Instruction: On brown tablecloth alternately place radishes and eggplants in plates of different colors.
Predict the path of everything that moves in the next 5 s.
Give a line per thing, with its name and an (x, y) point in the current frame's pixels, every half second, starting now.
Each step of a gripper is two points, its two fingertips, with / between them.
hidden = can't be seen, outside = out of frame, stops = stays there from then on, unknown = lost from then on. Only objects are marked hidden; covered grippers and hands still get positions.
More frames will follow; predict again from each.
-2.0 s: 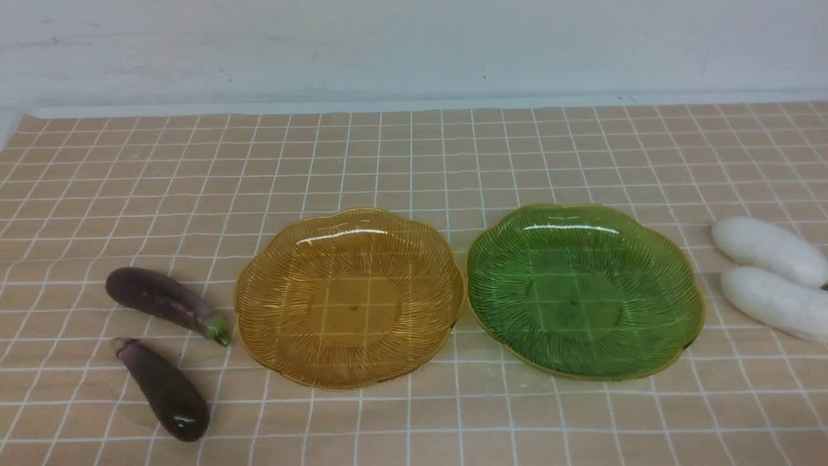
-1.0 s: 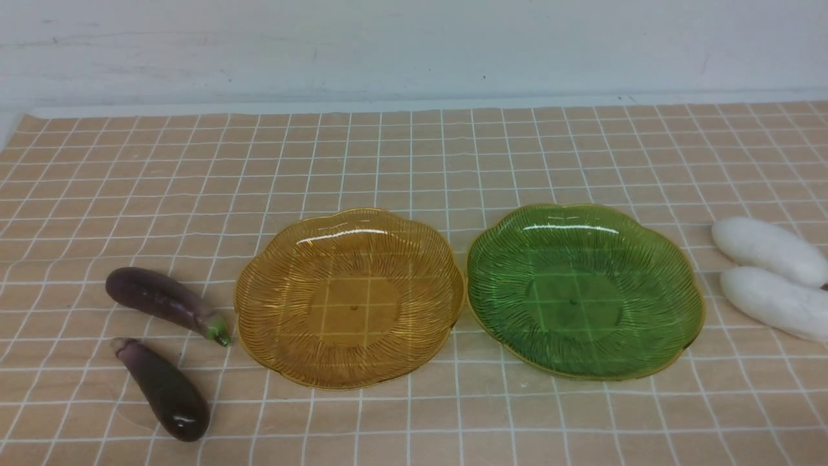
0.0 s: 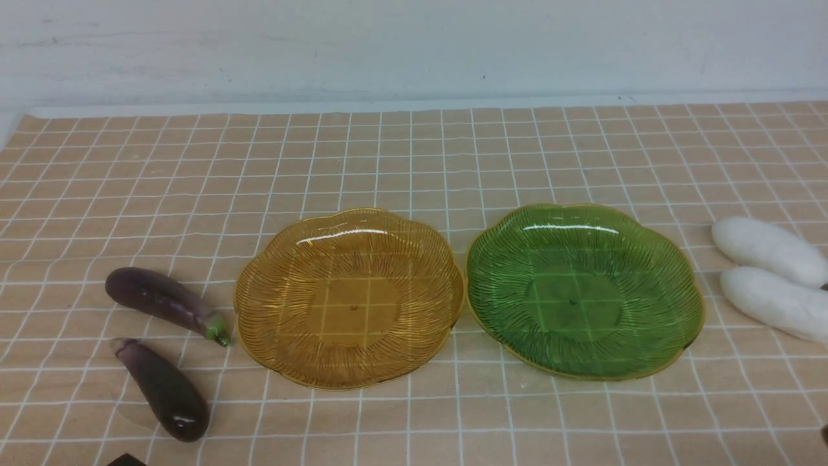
white radish with green leaves: (781, 304) (781, 304) (781, 304) (782, 304) (784, 300) (790, 293) (630, 234) (567, 281) stops
white radish with green leaves: (771, 252) (771, 252) (771, 252) (771, 252) (771, 252) (771, 252) (771, 252) (771, 252) (771, 253) (757, 254) (678, 253)
robot's left gripper: (127, 459)/(127, 459) (116, 383)/(116, 383) outside (213, 449)/(226, 449) (203, 445)/(235, 443) (203, 445)/(235, 443) (203, 444)/(235, 442) (203, 444)/(235, 442) (203, 444)/(235, 442) (203, 444)/(235, 442) (187, 441)/(220, 435)
robot's right gripper: outside outside (824, 362)/outside (794, 296)/outside (770, 327)/(818, 283) (791, 290)/outside (576, 281)/(620, 271) (764, 203)/(768, 202) (749, 266)/(813, 244) (718, 207)/(769, 204) (609, 268)/(656, 263)

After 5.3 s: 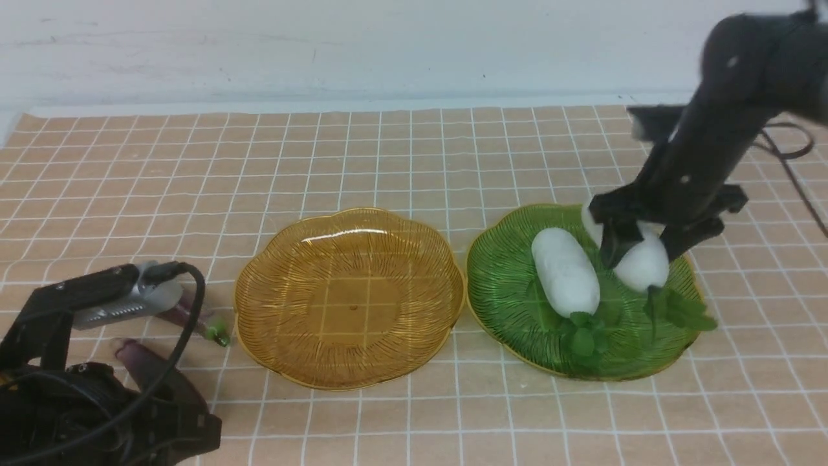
white radish with green leaves: (631, 252) (620, 281) stops
dark purple eggplant: (164, 390) (164, 390) (164, 390) (144, 370) (210, 307) (311, 281) (353, 295) (371, 294) stops
purple eggplant with green stem: (164, 302) (164, 302) (164, 302) (164, 302) (164, 302) (164, 302) (164, 302) (172, 294) (199, 270) (292, 265) (307, 293)
robot's left gripper: (169, 418)/(208, 414) (41, 421)/(114, 401) (122, 406)/(178, 377) (139, 414)/(172, 397) (241, 275)/(272, 266) (300, 273)/(353, 264) (130, 252)/(131, 252) (148, 297)/(188, 275) (184, 259)/(204, 248) (307, 288)/(333, 288) (287, 283)/(344, 286)
robot's right gripper: (601, 274)/(662, 266) (610, 221)/(673, 222) (677, 242)/(735, 237) (677, 242)/(735, 237) (677, 242)/(735, 237) (684, 241)/(742, 235) (691, 241)/(750, 233) (693, 241)/(752, 232) (692, 241)/(750, 233) (719, 220)/(763, 213) outside

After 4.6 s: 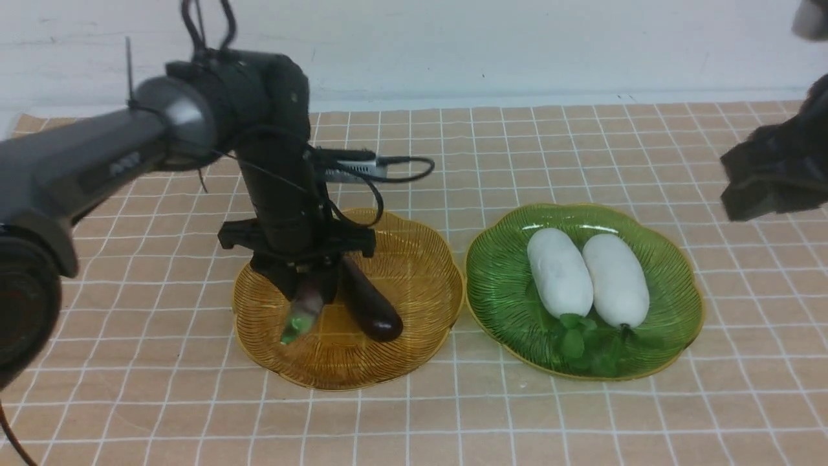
purple eggplant with green stem: (312, 285) (305, 295) stops
robot's left gripper: (306, 298)/(335, 299) (288, 276)/(346, 279) (317, 251)/(328, 252) (321, 133)/(321, 133) (295, 50)/(295, 50) (153, 224)/(153, 224) (148, 378)/(148, 378) (139, 436)/(139, 436) (77, 448)/(77, 448) outside outside
robot's right gripper: (737, 206)/(775, 200) outside outside outside outside outside stops

